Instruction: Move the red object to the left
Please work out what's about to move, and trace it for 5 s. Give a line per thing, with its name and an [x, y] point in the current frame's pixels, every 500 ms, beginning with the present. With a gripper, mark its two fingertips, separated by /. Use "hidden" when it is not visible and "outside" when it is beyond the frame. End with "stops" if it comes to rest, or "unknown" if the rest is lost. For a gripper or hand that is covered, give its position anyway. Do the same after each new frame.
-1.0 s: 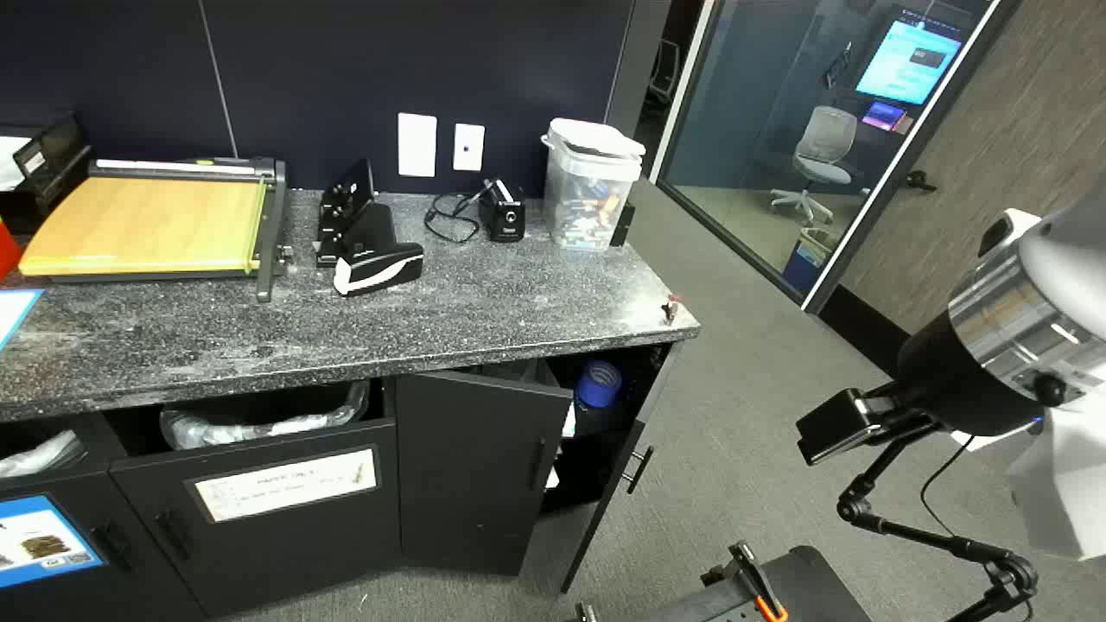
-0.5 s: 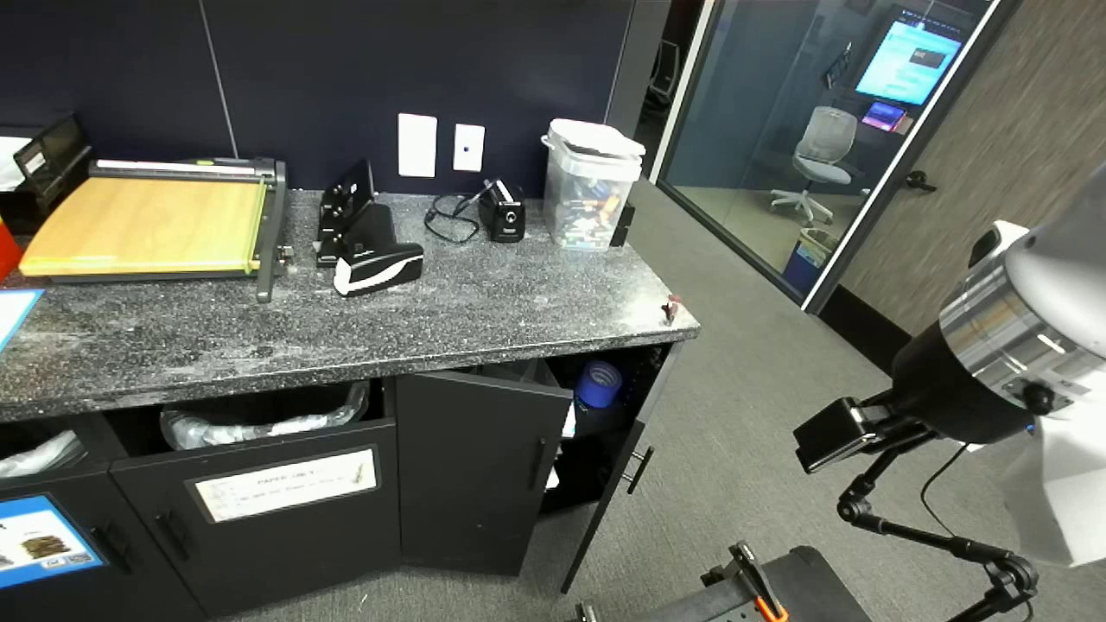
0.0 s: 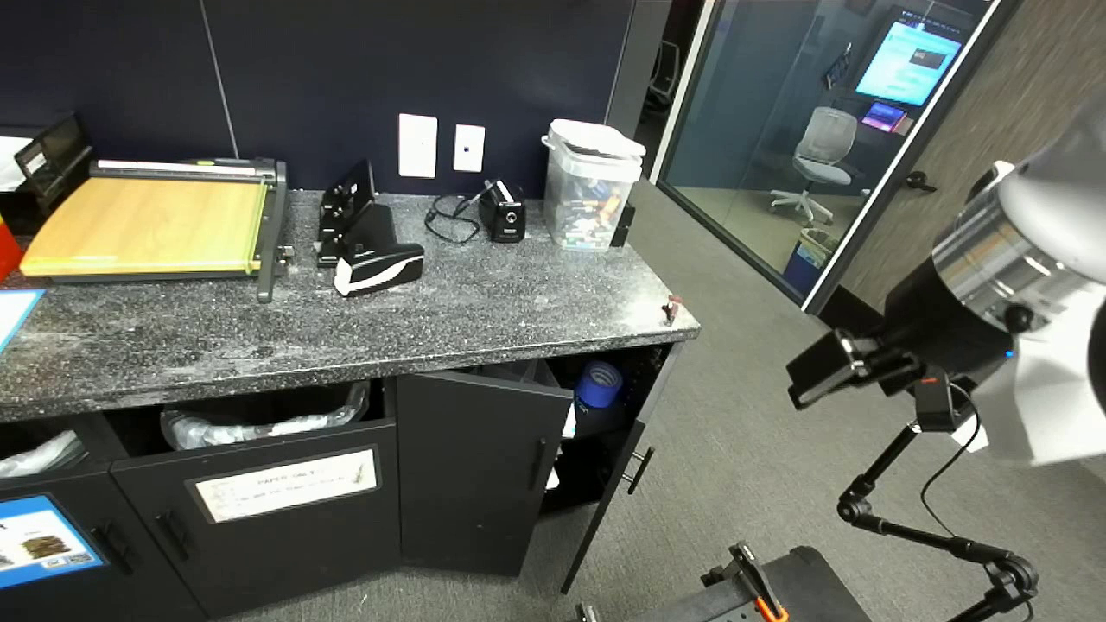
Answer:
small red figurine: [670, 309] [670, 309] [670, 309] [670, 309] [670, 309] [670, 309] [670, 309] [670, 309] [670, 309] [627, 277] [571, 262]
black robot gripper: [797, 404]/[888, 390] [763, 327]/[839, 326] [730, 250]/[789, 261] [700, 253]/[750, 267] [679, 269]/[724, 285] [665, 288]/[708, 306] [654, 306]/[693, 323] [661, 317]/[683, 325] [664, 317]/[678, 322] [622, 285]/[634, 290] [565, 270]/[578, 275]

